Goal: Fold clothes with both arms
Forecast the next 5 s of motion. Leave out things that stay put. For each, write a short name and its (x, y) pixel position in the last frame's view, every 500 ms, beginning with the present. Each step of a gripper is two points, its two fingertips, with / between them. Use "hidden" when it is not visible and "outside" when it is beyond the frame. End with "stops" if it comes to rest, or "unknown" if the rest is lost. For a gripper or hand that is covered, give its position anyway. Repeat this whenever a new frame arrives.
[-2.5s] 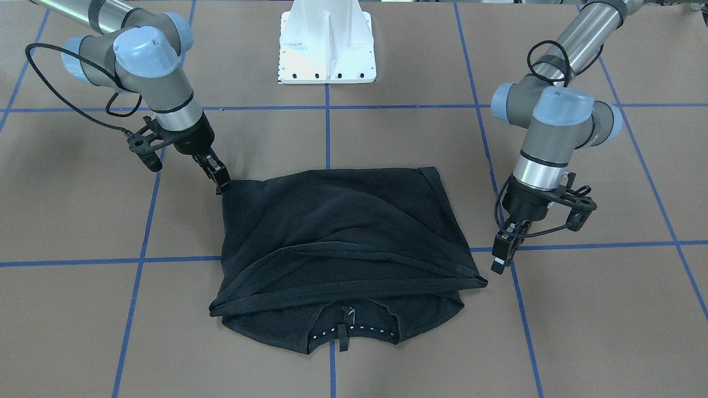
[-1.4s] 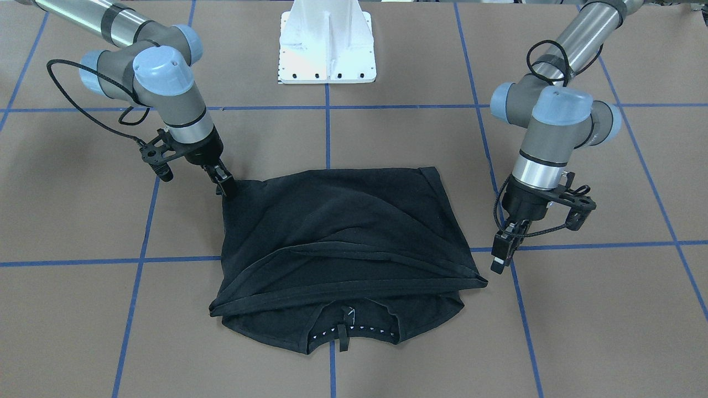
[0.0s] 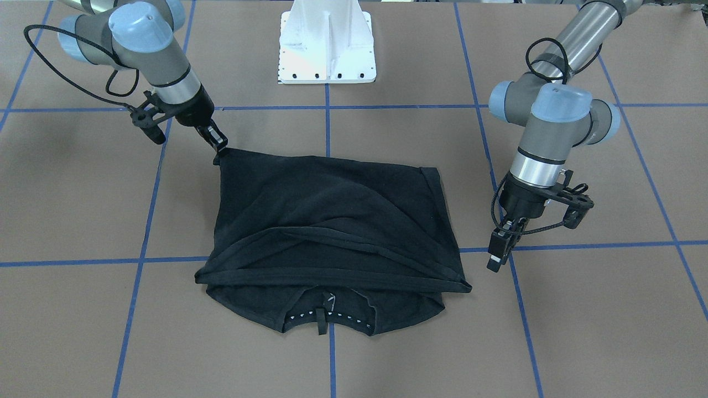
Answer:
black T-shirt: (331, 239) (321, 212) (310, 185) stops
robot's left gripper: (500, 262)/(493, 269) (482, 247)/(475, 253) (460, 222)/(453, 228) (453, 201)/(443, 208) (436, 178)/(426, 186) (431, 171)/(421, 179) (435, 161)/(423, 170) (433, 154)/(421, 163) (429, 156)/(417, 164) (426, 160)/(416, 167) (425, 167)/(424, 168)
robot's right gripper: (225, 155)/(224, 155) (247, 81)/(247, 81) (260, 53)/(247, 46) (259, 79)/(234, 62) (254, 121)/(228, 106) (255, 135)/(229, 120) (254, 139)/(228, 123) (258, 137)/(232, 122) stops

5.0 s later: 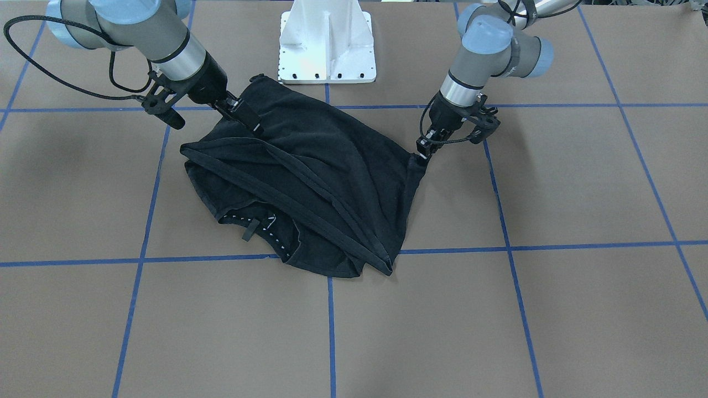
black T-shirt: (308, 178) (327, 207) (347, 236) (359, 255) (363, 260) stops
robot's left gripper: (423, 165)/(422, 166) (454, 221)/(453, 221) (455, 295)/(454, 295) (453, 339)/(451, 339) (488, 295)/(464, 299) (526, 233)/(504, 233) (544, 216)/(523, 215) (549, 213)/(528, 212) stops
robot's right gripper: (260, 134)/(233, 119) (261, 133)/(235, 118) (260, 140)/(234, 125) (263, 151)/(237, 138) (301, 161)/(272, 149) (327, 144)/(301, 145) (335, 148)/(317, 155) (343, 161)/(327, 168) (344, 158)/(329, 164) (334, 162)/(334, 162) (324, 161)/(324, 161)

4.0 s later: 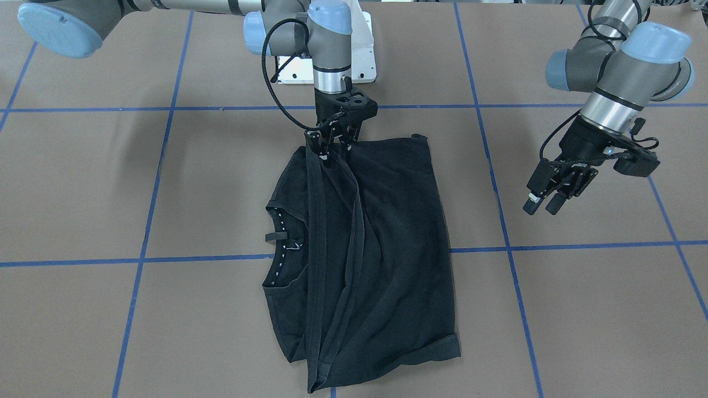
robot's right gripper: (344, 158)/(329, 165) (335, 162)/(334, 162) (327, 162)/(327, 162) (287, 156)/(287, 157) (285, 157)/(282, 158) (306, 152)/(276, 154) (311, 149)/(290, 143) (307, 150)/(288, 142) (305, 158)/(286, 149) (307, 161)/(291, 153) (306, 160)/(302, 158)

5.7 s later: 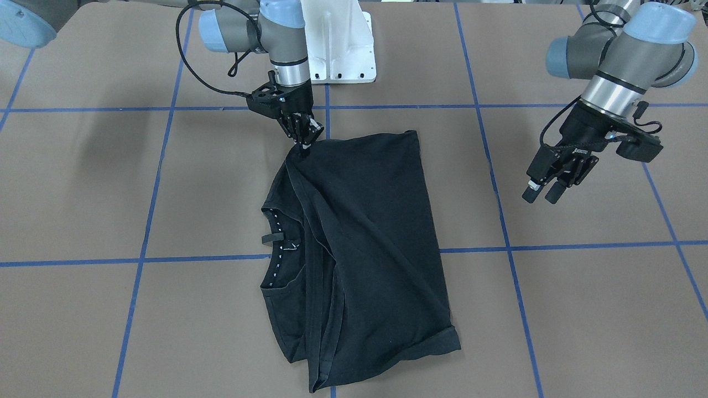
robot's right gripper: (304, 157)/(304, 156) (299, 150)/(299, 150) (299, 161)/(291, 157) (303, 167)/(287, 159) (300, 170)/(284, 162) (296, 171)/(282, 164) (293, 170)/(288, 167) (291, 169)/(291, 169) (290, 162)/(290, 162) (289, 161)/(289, 161) (293, 170)/(282, 164)

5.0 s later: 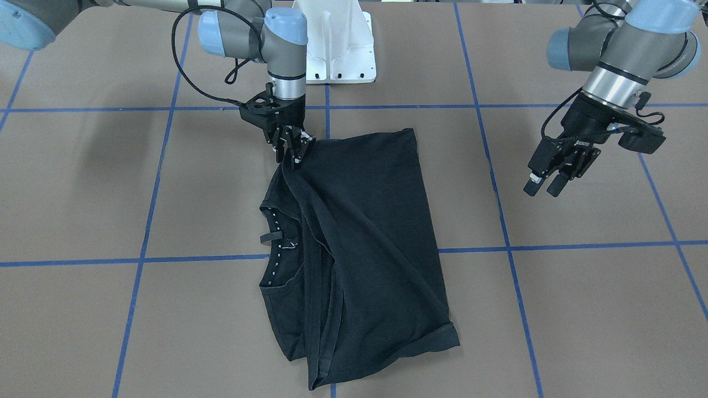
black T-shirt: (355, 256) (355, 256) (355, 256) (355, 256) (354, 255) (350, 250) (346, 247) (343, 243) (339, 239) stops
robot's left gripper: (550, 195)/(529, 194) (550, 194)/(529, 194) (550, 194)/(529, 194) (550, 194)/(529, 194) (550, 194)/(529, 194) (548, 194)/(529, 195) (478, 177)/(468, 180) (424, 146)/(415, 151) (410, 131)/(400, 137) (402, 124)/(393, 130) (397, 120)/(389, 125)
robot's right gripper: (292, 169)/(283, 164) (295, 172)/(278, 163) (292, 173)/(278, 166) (290, 173)/(279, 167) (286, 170)/(286, 170) (284, 162)/(283, 162) (274, 152)/(273, 151) (270, 148)/(270, 148) stops

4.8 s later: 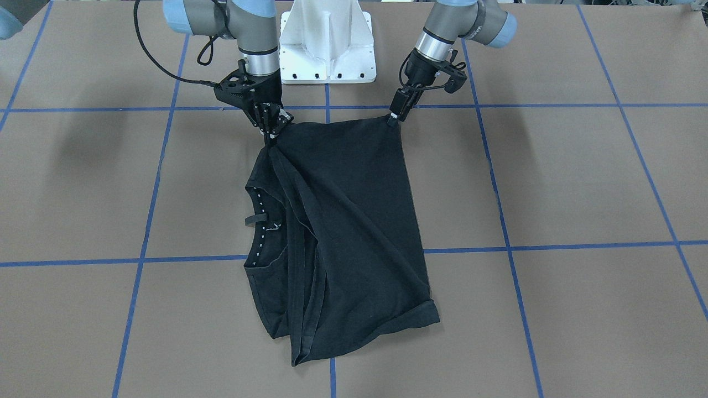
black T-shirt: (337, 238) (337, 238) (337, 237) (336, 210) (334, 174) (327, 157) (322, 146) (322, 147) (322, 149) (324, 165) (326, 181)
robot's left gripper: (399, 121)/(390, 127) (394, 121)/(388, 125) (388, 120)/(387, 121) (385, 88)/(385, 88) (383, 60)/(383, 60) (384, 49)/(384, 49) (390, 48)/(389, 48) (393, 44)/(393, 44) (393, 50)/(393, 50) (392, 83)/(392, 83) (394, 122)/(394, 122)
robot's right gripper: (271, 146)/(270, 145) (271, 146)/(271, 145) (271, 146)/(270, 145) (273, 134)/(272, 133) (275, 89)/(274, 89) (267, 66)/(267, 66) (260, 62)/(259, 62) (259, 62)/(258, 62) (265, 86)/(264, 86) (262, 119)/(261, 118) (263, 149)/(262, 149)

